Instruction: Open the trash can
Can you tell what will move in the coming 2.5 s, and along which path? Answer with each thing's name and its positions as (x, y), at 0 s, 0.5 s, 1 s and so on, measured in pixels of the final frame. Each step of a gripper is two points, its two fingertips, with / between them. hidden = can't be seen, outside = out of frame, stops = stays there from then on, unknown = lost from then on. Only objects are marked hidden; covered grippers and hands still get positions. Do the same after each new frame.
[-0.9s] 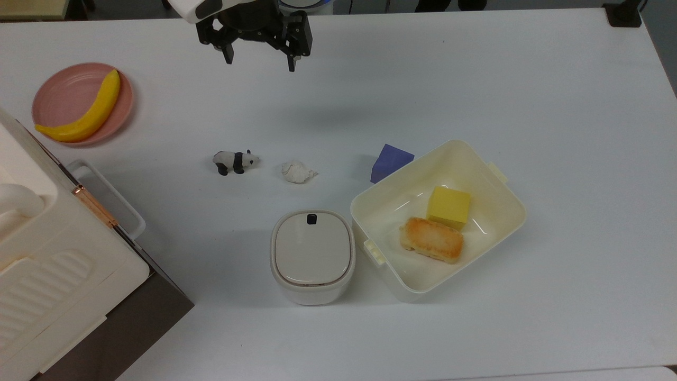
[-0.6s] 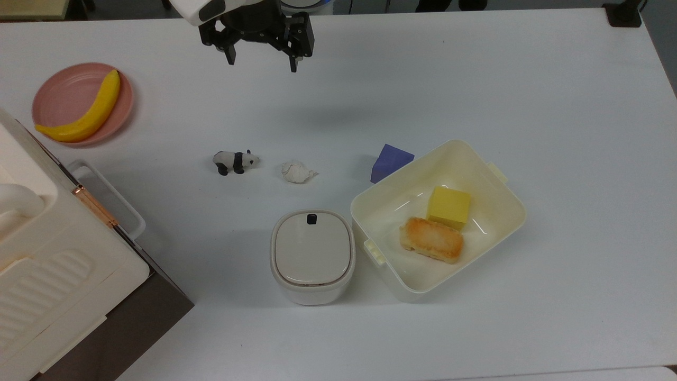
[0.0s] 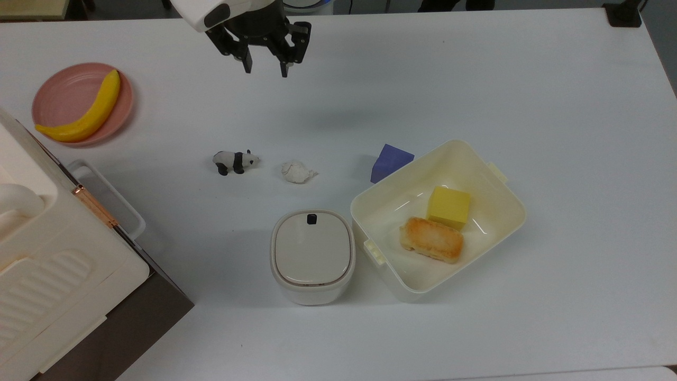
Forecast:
gripper: (250, 70)/(285, 74) (269, 82)/(270, 82) (273, 144)/(273, 144) (303, 211)/(303, 211) (310, 223)/(311, 223) (276, 137)/(281, 137)

